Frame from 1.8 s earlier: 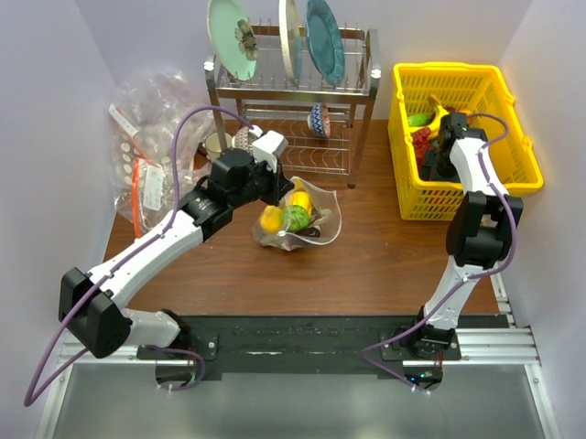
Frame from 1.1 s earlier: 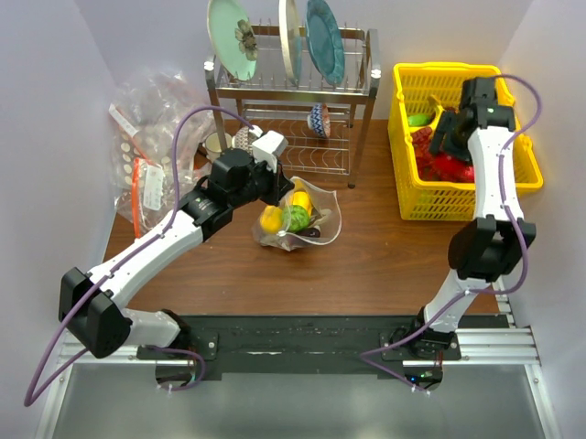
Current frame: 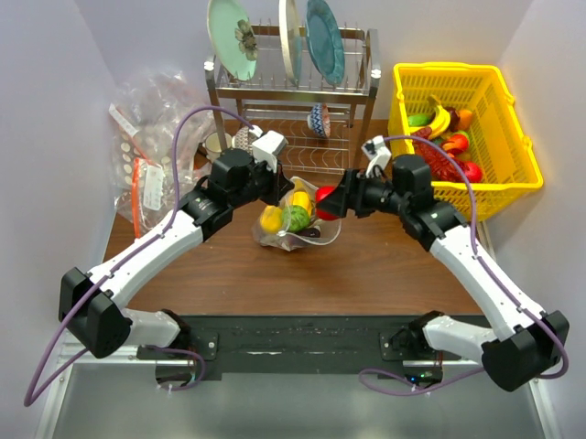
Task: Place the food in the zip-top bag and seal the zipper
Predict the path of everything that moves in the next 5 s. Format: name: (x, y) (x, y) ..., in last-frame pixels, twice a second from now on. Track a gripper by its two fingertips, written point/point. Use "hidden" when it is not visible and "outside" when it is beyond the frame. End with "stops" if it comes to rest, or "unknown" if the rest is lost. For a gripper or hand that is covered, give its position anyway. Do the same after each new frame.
clear polka-dot zip-top bag: (297, 216) (295, 215) (294, 216) (293, 217) (294, 217) (296, 216) (293, 203) (298, 213) stops
red apple: (331, 203) (315, 197) (312, 204) (313, 213) (314, 214) (316, 210) (303, 187) (306, 195) (315, 204) stops
yellow bell pepper: (272, 219) (270, 220) (267, 223) (266, 222) (267, 221) (270, 222) (263, 212) (272, 227) (278, 229) stops
bumpy green fruit: (296, 218) (294, 216) (291, 217) (289, 220) (290, 221) (293, 219) hidden hidden (288, 207) stops
purple eggplant: (306, 233) (306, 230) (306, 230) (305, 234) (305, 234) (307, 233) (299, 215) (300, 218) (303, 220) (305, 223) (307, 225)
robot's left gripper: (292, 184)/(292, 184) (292, 184)/(292, 184) (292, 184)/(292, 184) (292, 184)/(292, 184) (292, 184)/(292, 184) (292, 184)/(292, 184) (297, 171)/(297, 171) (291, 201)/(291, 201) (289, 191)/(289, 191) (285, 190)/(285, 190) (284, 195)/(284, 195)
robot's right gripper: (318, 205)/(335, 203) (294, 207)/(313, 204) (296, 195)/(323, 193) (328, 198)/(347, 197) (331, 234)/(343, 234) (327, 227)/(327, 227) (329, 194)/(329, 194) (338, 193)/(338, 193) (330, 219)/(339, 219) (374, 167)/(382, 168) (452, 148)/(458, 150)

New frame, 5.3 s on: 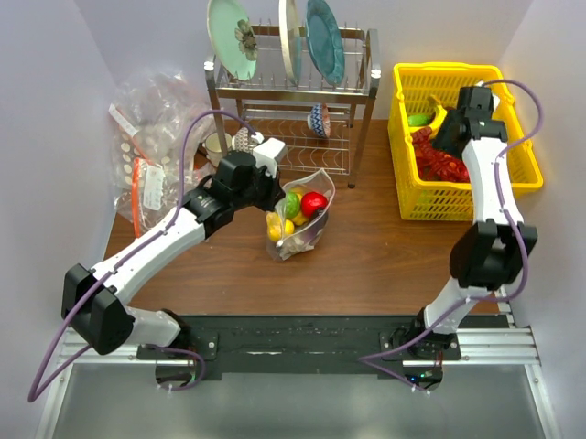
green apple: hidden hidden hidden (436, 174) (445, 158) (408, 147) (328, 183) (304, 215) (298, 225) (299, 228) (300, 230)
robot's right gripper: (440, 149)/(461, 157) (414, 178)/(437, 186) (410, 197)/(433, 204) (416, 193)/(437, 199) (438, 153)/(462, 162) (419, 129)/(441, 136) (327, 181)/(344, 182) (296, 196)/(320, 193) (323, 188)/(345, 187) (333, 198)/(339, 197) (335, 195)/(335, 195)

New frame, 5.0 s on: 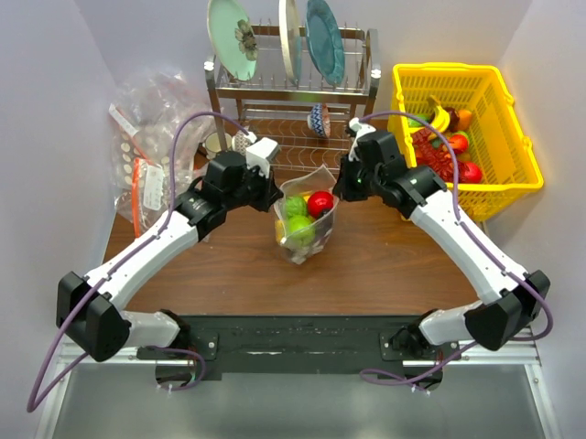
red toy lobster: (435, 158) hidden hidden (435, 158) (434, 159) (433, 160) (433, 161) (433, 162) (434, 162) (440, 160) (458, 158)
yellow bananas: (435, 120) (435, 120) (435, 120) (435, 120) (435, 121) (435, 123) (435, 126) (435, 127) (435, 128) stops
purple eggplant: (319, 225) (322, 217) stops
robot's right gripper: (335, 190)/(335, 190) (331, 186)/(344, 185) (428, 141)/(439, 144) (445, 163)/(456, 165) (429, 195)/(447, 198) (426, 212)/(444, 215) (424, 217)/(446, 221) (433, 212)/(459, 216) (440, 217)/(459, 221) (449, 205)/(465, 210) (448, 179)/(464, 186)

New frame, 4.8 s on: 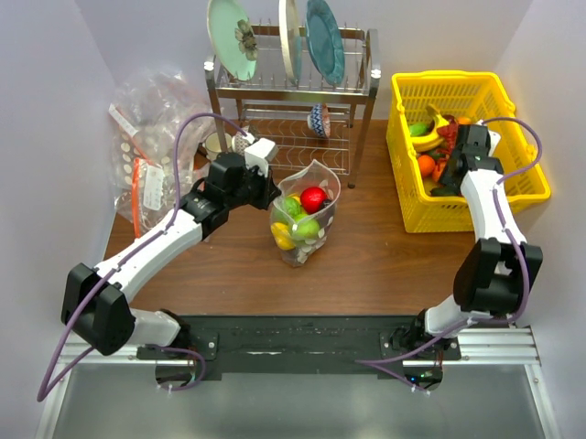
dark round plum: hidden hidden (411, 153) (329, 176) (310, 204) (299, 204) stops
robot's left gripper: (279, 192)/(279, 192) (279, 190)/(279, 190) (279, 190)/(279, 190) (278, 190)/(278, 190) (277, 190)/(277, 190) (276, 190)/(276, 190) (276, 190)/(276, 190) (270, 188)/(289, 202) (290, 233)/(305, 258) (288, 236)/(297, 245) (298, 235)/(299, 236)
robot's right gripper: (452, 184)/(468, 191) (444, 172)/(461, 180) (400, 153)/(414, 156) (321, 190)/(333, 185) (311, 196)/(336, 183) (338, 184)/(358, 177) (336, 193)/(342, 191) (334, 192)/(334, 192) stops

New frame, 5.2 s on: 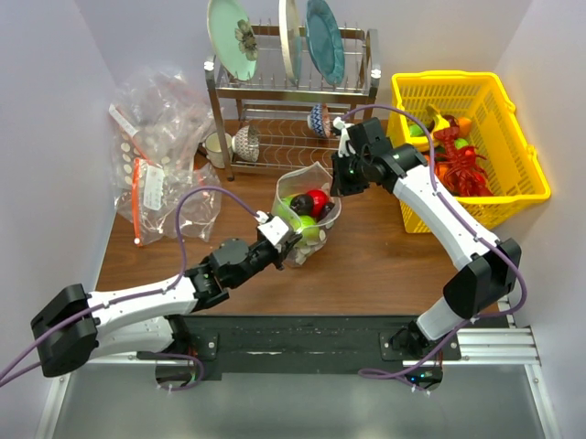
clear polka-dot zip-top bag: (307, 215) (316, 232) (318, 244) (318, 246) (318, 246) (315, 248) (296, 261) (276, 257) (271, 249) (269, 239) (280, 209)
red apple: (316, 203) (333, 226) (336, 241) hidden hidden (336, 244) (316, 268) (292, 274) (286, 267) (284, 258) (301, 219)
green apple: (306, 230) (303, 244) (303, 255) (305, 257) (305, 257) (301, 259) (282, 258) (253, 242) (245, 234) (242, 225) (260, 198)
dark round plum: (302, 205) (316, 221) (319, 236) hidden hidden hidden (305, 260) (299, 249) (293, 243) (289, 234) (302, 194)
yellow bell pepper: hidden (290, 246) (290, 249) (289, 250) (289, 250) (287, 251) (262, 263) hidden hidden hidden hidden
bumpy green fruit: (291, 208) (304, 222) (307, 231) (308, 232) (308, 232) hidden (284, 255) (276, 243) (270, 237) (267, 229) (280, 197)
purple eggplant: (323, 219) (325, 245) (326, 256) (326, 259) (326, 260) (323, 263) (294, 277) (264, 270) (257, 262) (255, 254) (273, 223)
robot's left gripper: (301, 234)/(301, 234) (296, 240)/(296, 240) (296, 258)/(296, 258) (298, 260)/(298, 260) (299, 258)/(299, 258) (296, 259)/(296, 259) (281, 244)/(281, 244) (241, 224)/(241, 224) (213, 213)/(213, 213) (231, 209)/(231, 209) (245, 174)/(245, 174)
robot's right gripper: (332, 193)/(332, 193) (347, 193)/(356, 191) (328, 222)/(339, 206) (307, 250)/(305, 228) (299, 265)/(294, 250) (294, 255)/(294, 255) (298, 244)/(298, 244) (312, 244)/(312, 244) (329, 249)/(329, 249) (330, 239)/(330, 239) (330, 180)/(330, 180)

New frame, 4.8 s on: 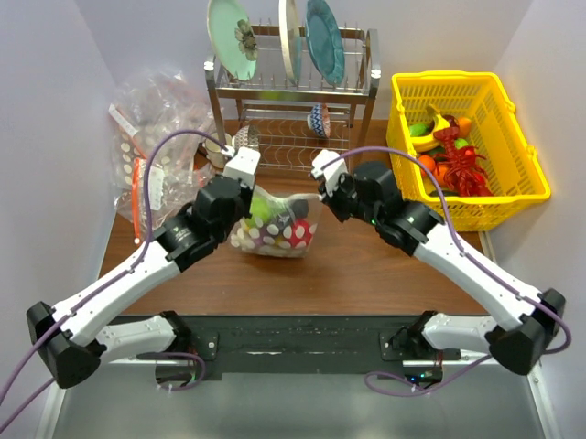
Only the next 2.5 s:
clear polka-dot zip-top bag: (276, 223) (288, 187) (288, 181) stops
red apple: (297, 234) (307, 195) (306, 190) stops
green apple: (256, 209) (266, 179) (266, 173) stops
dark round plum: (299, 209) (307, 172) (307, 167) stops
bumpy green fruit: (276, 210) (287, 175) (287, 169) stops
purple eggplant: (269, 237) (280, 200) (279, 196) stops
robot's left gripper: (246, 187)/(246, 187) (245, 162)/(245, 162) (236, 149)/(263, 149) (217, 158)/(251, 161) (199, 194)/(232, 198) (194, 200)/(227, 202)
robot's right gripper: (323, 196)/(323, 196) (333, 158)/(333, 158) (322, 157)/(350, 139) (346, 165)/(379, 160) (374, 206)/(405, 209) (368, 219)/(397, 219)

